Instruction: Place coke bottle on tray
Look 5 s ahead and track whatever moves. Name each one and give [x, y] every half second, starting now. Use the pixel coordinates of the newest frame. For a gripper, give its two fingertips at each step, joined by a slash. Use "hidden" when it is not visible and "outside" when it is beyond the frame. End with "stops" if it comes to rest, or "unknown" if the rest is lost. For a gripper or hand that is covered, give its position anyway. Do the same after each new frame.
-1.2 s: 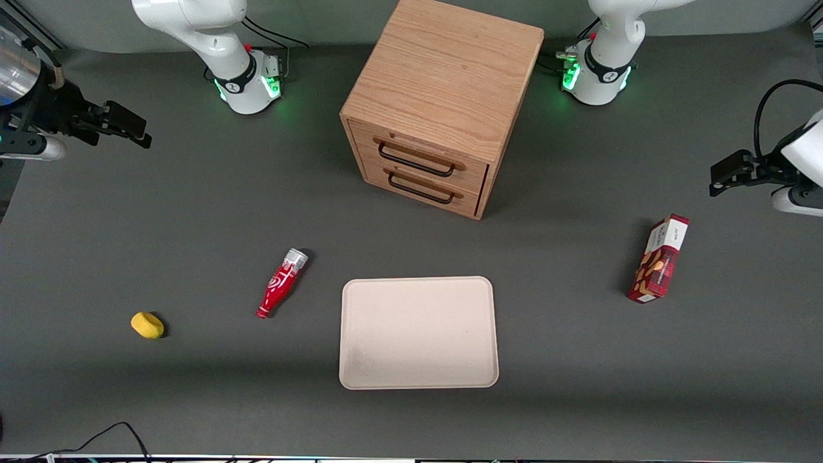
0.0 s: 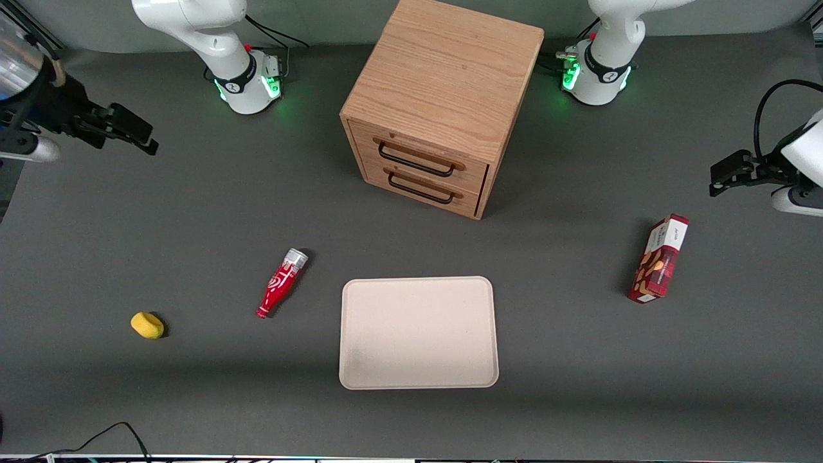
red coke bottle: [282, 282] [282, 282] [282, 282] [282, 282] [282, 282] [277, 281] [249, 264] [255, 244] [320, 278] [348, 305] [354, 312]
gripper: [105, 144]/[153, 150] [199, 204]/[237, 225] [254, 254]/[282, 277] [269, 264]/[295, 285] [276, 271]/[298, 289] [281, 275]/[295, 286] [231, 255]/[252, 263] [242, 225]/[269, 227] [323, 277]/[345, 279] [347, 303]/[366, 305] [350, 313]/[368, 316]

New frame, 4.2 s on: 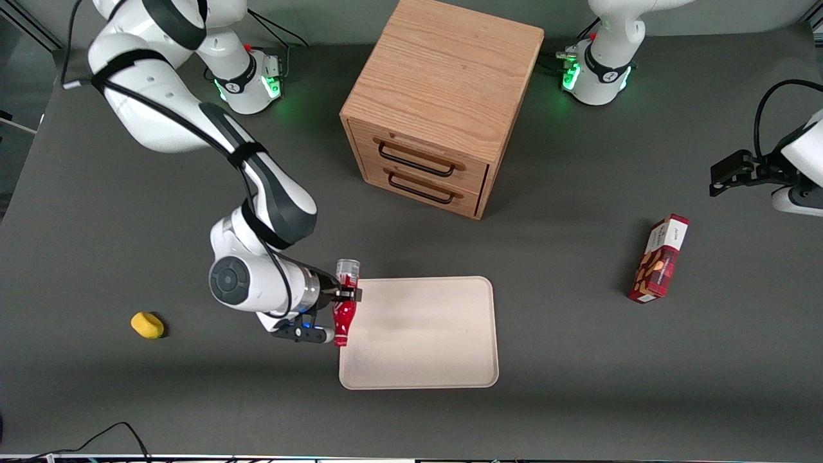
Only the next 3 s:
red coke bottle: [345, 301] [351, 308] [356, 315] [362, 323] [375, 324] [394, 326] [406, 327]
gripper: [338, 293]/[358, 295] [350, 309]/[369, 311] [348, 316]/[367, 318] [339, 318]/[371, 322] [306, 312]/[343, 315] [189, 241]/[237, 249] [83, 163]/[130, 174]

